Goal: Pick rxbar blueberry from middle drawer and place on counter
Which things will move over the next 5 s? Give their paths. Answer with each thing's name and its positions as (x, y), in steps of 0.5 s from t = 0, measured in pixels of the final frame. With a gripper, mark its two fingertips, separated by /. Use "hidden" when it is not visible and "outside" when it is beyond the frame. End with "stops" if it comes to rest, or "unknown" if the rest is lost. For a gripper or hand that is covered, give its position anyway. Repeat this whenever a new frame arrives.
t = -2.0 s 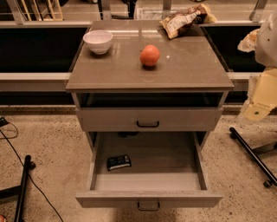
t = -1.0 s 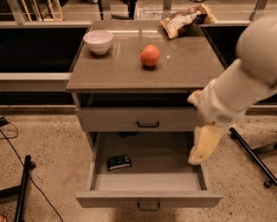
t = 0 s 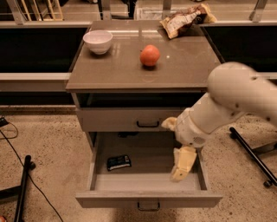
robot gripper with yellow fingers: (162, 125)/(172, 180) (147, 135)/(160, 186) (147, 134)/(164, 187) (146, 136)/(154, 187) (148, 141)/(148, 188) (146, 141)/(146, 187) (140, 143)/(139, 183) (137, 145)/(133, 180) (131, 149)/(127, 176) (126, 151)/(122, 174) (123, 150)/(118, 174)

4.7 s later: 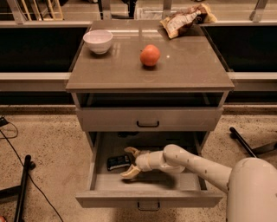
blue rxbar blueberry bar: (119, 163) (119, 163) (118, 163) (117, 163) (116, 164) (122, 166) (135, 157) (148, 138) (162, 109) (176, 79) (182, 67)
robot gripper with yellow fingers: (125, 150)/(121, 175) (122, 150)/(117, 173) (120, 151)/(116, 171) (119, 154)/(116, 170) (117, 157)/(116, 168) (123, 157)/(123, 170) (137, 148)/(136, 162) (150, 128)/(150, 144) (165, 99)/(163, 114) (180, 70)/(176, 83) (188, 60)/(182, 70)

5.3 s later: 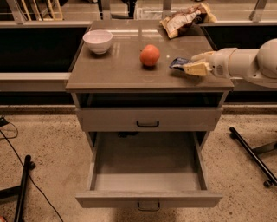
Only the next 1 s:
blue rxbar blueberry bar: (184, 65) (188, 66) (187, 71)
robot gripper with yellow fingers: (191, 59)/(183, 66) (201, 56)/(188, 68) (216, 51)/(187, 78)

